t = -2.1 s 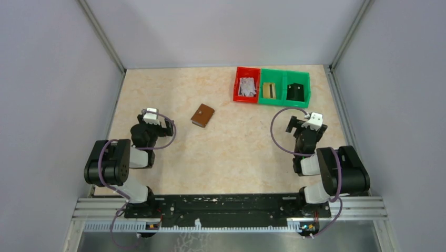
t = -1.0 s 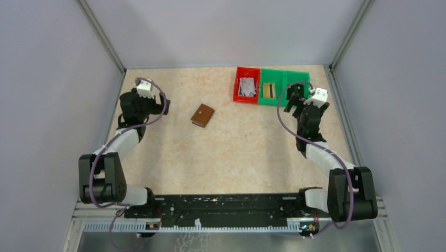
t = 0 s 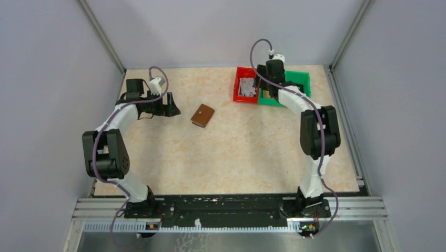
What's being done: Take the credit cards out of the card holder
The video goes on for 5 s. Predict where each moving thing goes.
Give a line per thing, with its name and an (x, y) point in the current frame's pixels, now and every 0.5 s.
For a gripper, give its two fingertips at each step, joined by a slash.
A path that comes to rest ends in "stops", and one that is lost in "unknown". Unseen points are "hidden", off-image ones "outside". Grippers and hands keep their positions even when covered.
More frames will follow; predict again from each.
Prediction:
brown leather card holder: (203, 116) (203, 116) (203, 116) (203, 116) (203, 122) (200, 138) (193, 152) stops
red and green bin set: (272, 87) (272, 87) (271, 88) (269, 94) (266, 99) (258, 104) (244, 111) (233, 118) stops
robot's left gripper: (167, 110)/(180, 112) (174, 112)/(186, 115) (190, 109)/(201, 112) (198, 104)/(202, 105) (204, 109)/(204, 109) (201, 128)/(201, 128) (194, 142)/(194, 142) stops
robot's right gripper: (256, 82)/(269, 84) (255, 88)/(261, 88) (256, 89)/(260, 90) (252, 97)/(256, 97) (251, 101)/(255, 102) (243, 106)/(247, 107) (225, 117)/(228, 118) (217, 123)/(221, 123) (212, 120)/(228, 118) (249, 112)/(262, 113) (245, 113)/(253, 114)

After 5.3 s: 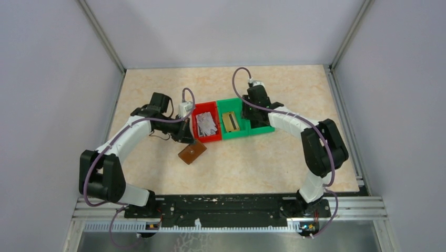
brown leather card holder: (192, 152) (194, 149) (196, 147) (198, 143) (197, 139) (197, 139) (200, 122) (201, 112) (198, 125) (195, 134) (192, 138)
robot's left gripper: (196, 143)/(196, 143) (196, 141)/(196, 141) (199, 139)/(199, 139) (201, 134)/(201, 134) (200, 129)/(200, 129) (198, 125)/(201, 134) (194, 122)/(199, 127) (197, 123)/(197, 124) (193, 133)/(194, 135) (187, 138)/(187, 143) (185, 140)/(185, 145)
robot's right gripper: (241, 114)/(248, 115) (242, 117)/(245, 117) (238, 115)/(250, 117) (210, 126)/(222, 120) (200, 148)/(204, 140) (203, 141)/(204, 139) (209, 117)/(210, 115) (203, 118)/(205, 116) (203, 110)/(205, 102) (198, 135)/(199, 121) (192, 141)/(193, 131)

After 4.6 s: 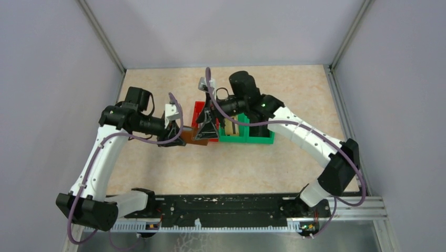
brown leather card holder: (194, 136) (192, 137) (197, 130) (202, 118) (200, 112) (196, 115) (195, 116) (190, 111) stops
robot's left gripper: (186, 139)/(186, 143) (185, 140)/(185, 145) (184, 118)/(188, 135) (191, 118)/(190, 125) (189, 116)/(188, 121) (189, 112)/(190, 120) (189, 113)/(189, 115) (184, 108)/(186, 108) stops
robot's right gripper: (194, 138)/(196, 123) (191, 140)/(192, 134) (202, 130)/(203, 128) (208, 114)/(208, 111) (201, 111)/(202, 109) (200, 116)/(200, 114) (196, 118)/(197, 114) (193, 110)/(206, 101) (187, 121)/(197, 113) (188, 113)/(194, 109) (191, 110)/(191, 109)

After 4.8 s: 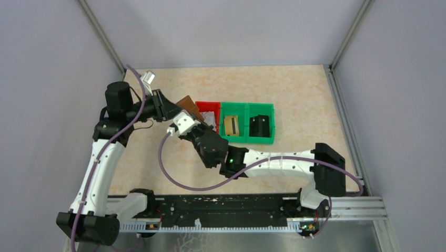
brown leather card holder: (190, 111) (190, 110) (190, 115) (191, 113) (192, 111) (193, 110) (193, 109) (197, 112) (202, 115) (206, 117) (202, 132)
robot's left gripper: (184, 110)/(186, 110) (184, 109)/(186, 108) (186, 113)/(187, 113) (185, 111)/(187, 112) (186, 107)/(187, 108) (186, 105)/(187, 106) (187, 106)/(187, 107) (186, 108)/(187, 109) (186, 109)/(187, 110) (186, 114)/(188, 125) (182, 119)/(186, 135)
robot's right gripper: (189, 112)/(191, 111) (192, 108)/(192, 108) (207, 96)/(207, 96) (210, 99)/(225, 91) (204, 121)/(214, 110) (201, 112)/(210, 103) (201, 102)/(205, 98) (208, 93)/(210, 92) (203, 96)/(204, 96) (202, 100)/(202, 99) (199, 108)/(199, 107)

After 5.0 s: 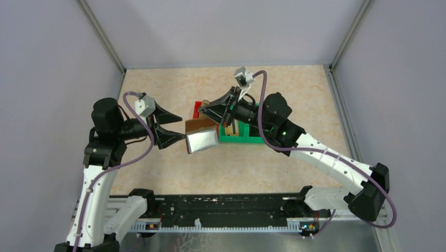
brown leather card holder: (201, 134) (194, 134) (192, 136) (192, 131) (193, 126) stops
robot's left gripper: (182, 119)/(186, 135) (185, 122)/(187, 131) (186, 132)/(186, 132) (187, 129)/(187, 129) (187, 120)/(187, 120) stops
robot's right gripper: (198, 108)/(198, 107) (186, 114)/(186, 114) (181, 116)/(181, 115) (205, 118)/(210, 106) (218, 142)/(222, 130) (211, 140)/(215, 129) (211, 144)/(212, 132) (208, 138)/(210, 126) (209, 142)/(210, 129) (209, 143)/(210, 130) (207, 135)/(210, 125)

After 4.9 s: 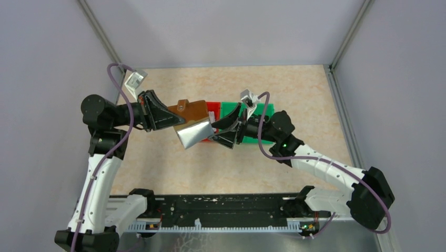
robot's left gripper: (185, 119)/(185, 119) (185, 118)/(185, 118) (185, 119)/(185, 119) (185, 121)/(185, 121) (184, 110)/(185, 121) (181, 120)/(181, 129) (178, 122)/(179, 131) (182, 126)/(183, 132) (183, 135)/(183, 139) (183, 129)/(183, 129) (184, 122)/(184, 122)
robot's right gripper: (208, 136)/(210, 125) (199, 132)/(202, 121) (197, 124)/(200, 113) (192, 119)/(192, 114) (192, 117)/(192, 117) (196, 115)/(196, 115) (203, 110)/(203, 110) (198, 112)/(198, 112) (192, 116)/(192, 116) (187, 118)/(187, 116) (190, 123)/(189, 116)

